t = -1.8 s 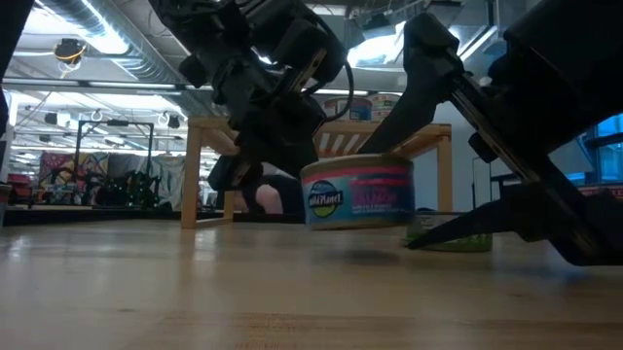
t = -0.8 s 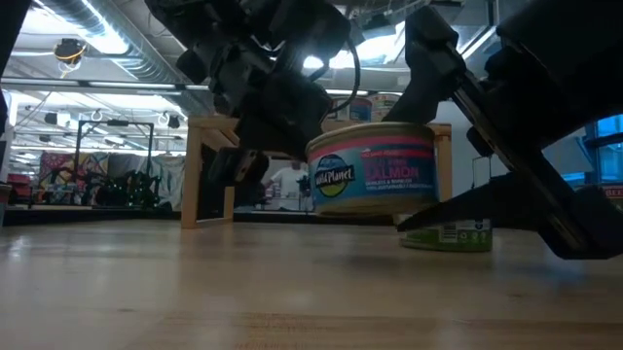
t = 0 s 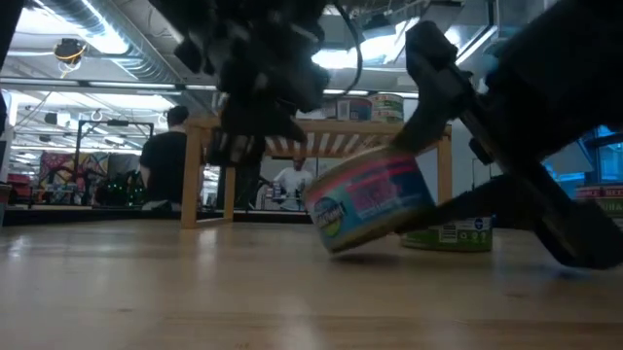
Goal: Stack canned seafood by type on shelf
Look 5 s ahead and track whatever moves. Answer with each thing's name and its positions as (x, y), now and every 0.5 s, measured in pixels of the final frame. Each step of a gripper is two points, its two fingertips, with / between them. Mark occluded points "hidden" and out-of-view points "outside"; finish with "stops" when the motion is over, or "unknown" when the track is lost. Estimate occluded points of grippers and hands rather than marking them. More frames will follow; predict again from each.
blue and pink salmon can: (368, 199) (364, 178) (349, 52) (307, 40) (291, 33) (295, 46) (319, 62) (343, 57) (346, 67) (348, 76) (348, 79)
robot's left gripper: (301, 141)/(313, 114) (297, 27)/(301, 5) outside outside outside outside outside outside (355, 19)/(357, 13) (358, 49)/(361, 45) (355, 57)/(358, 53)
robot's right gripper: (394, 225)/(366, 179) (387, 205)/(362, 160) (360, 80)/(351, 47) (309, 53)/(312, 31) (298, 53)/(298, 31) (299, 59)/(300, 38) (323, 78)/(320, 57) (351, 63)/(350, 46) (356, 78)/(352, 61) (356, 84)/(351, 67) (354, 84)/(348, 67)

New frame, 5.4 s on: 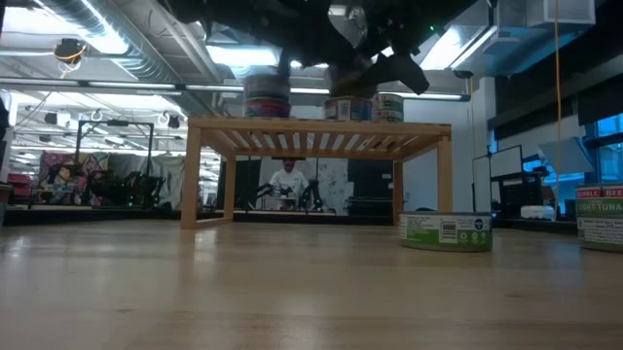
robot's left gripper: (353, 61)/(356, 57) (355, 65)/(358, 61) (358, 60)/(362, 55) (358, 60)/(361, 56) (357, 62)/(361, 57) (357, 62)/(361, 57) (357, 62)/(361, 57) (354, 64)/(358, 60) (347, 75)/(351, 71) stops
robot's right gripper: (354, 85)/(348, 66) (354, 85)/(347, 65) (349, 83)/(341, 63) (343, 87)/(336, 67) (343, 93)/(336, 72) (342, 92)/(335, 71) (338, 87)/(333, 66) (342, 92)/(336, 71) stops

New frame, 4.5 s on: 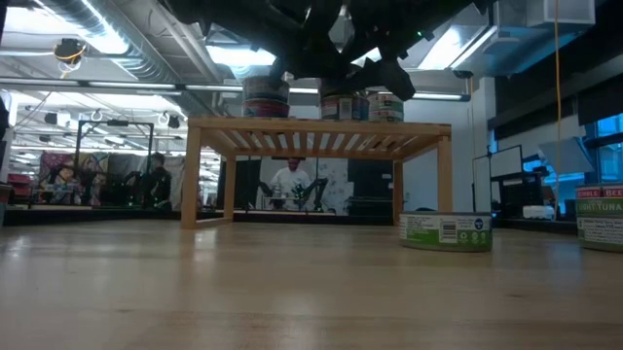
robot's left gripper: (346, 76)/(350, 72) (345, 77)/(350, 73) (350, 69)/(355, 65) (311, 20)/(313, 12) outside outside outside outside outside outside outside
robot's right gripper: (343, 89)/(336, 67) (343, 89)/(337, 67) (344, 75)/(338, 51) (345, 51)/(339, 26) (343, 24)/(325, 8) (347, 19)/(327, 8) (348, 19)/(327, 8) (356, 7)/outside (358, 5)/outside (358, 5)/outside (386, 4)/outside

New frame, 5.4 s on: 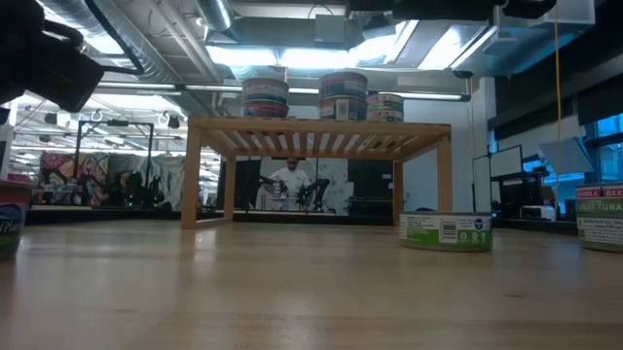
blue and red seafood can: (5, 220) (5, 220) (7, 221) (14, 223) (58, 224) (143, 219) (189, 193) (204, 196) (198, 196) (177, 196) (169, 195)
robot's left gripper: outside outside outside outside (41, 197)/(41, 197) (121, 208)/(121, 208) (164, 229)/(164, 229) (171, 226)/(171, 226) (174, 223)/(174, 223) (188, 214)/(188, 214) (174, 192)/(174, 192)
robot's right gripper: (394, 13)/(352, 6) (395, 13)/(352, 6) outside (364, 72)/(315, 53) (315, 120)/(272, 86) (287, 144)/(249, 102) (312, 178)/(268, 136) (295, 169)/(259, 127) (268, 141)/(242, 103) (267, 136)/(242, 105) (269, 137)/(244, 109)

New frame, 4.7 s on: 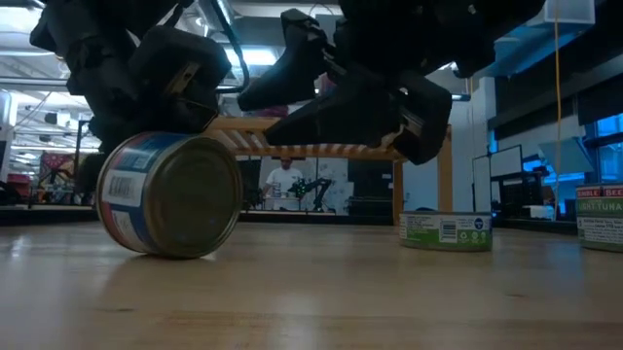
robot's left gripper: (190, 213)/(190, 213) (160, 149)/(160, 149) (168, 21)/(168, 21) (174, 35)/(176, 9) (116, 87)/(126, 24) (127, 112)/(145, 66) (144, 142)/(167, 107) (168, 165)/(198, 138) (182, 167)/(217, 142) (174, 170)/(208, 149) (157, 175)/(180, 162)
robot's right gripper: (269, 137)/(243, 107) (270, 138)/(244, 110) (274, 153)/(250, 124) (277, 156)/(252, 127) (277, 156)/(252, 127) (277, 156)/(252, 127) (277, 157)/(252, 127) (276, 155)/(253, 128) (272, 156)/(256, 133) stops

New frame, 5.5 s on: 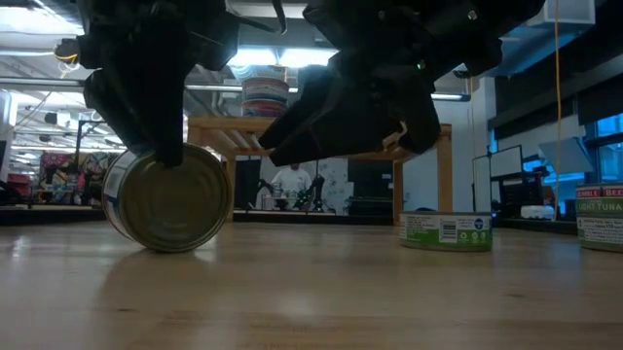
blue and red seafood can: (167, 196) (163, 172) (169, 114) (193, 66) (270, 8) (270, 28) (273, 54) (269, 61) stops
robot's left gripper: (158, 174)/(170, 167) (158, 152)/(169, 143) (147, 103)/(155, 90) (206, 33)/(215, 15) outside (261, 17)/(263, 27) (272, 46)/(267, 59) (259, 57)/(252, 70) (259, 58)/(251, 72) (259, 57)/(252, 71) (270, 56)/(268, 70)
robot's right gripper: (275, 159)/(263, 144) (307, 166)/(287, 153) (357, 145)/(327, 137) (408, 43)/(381, 45) outside outside outside outside stops

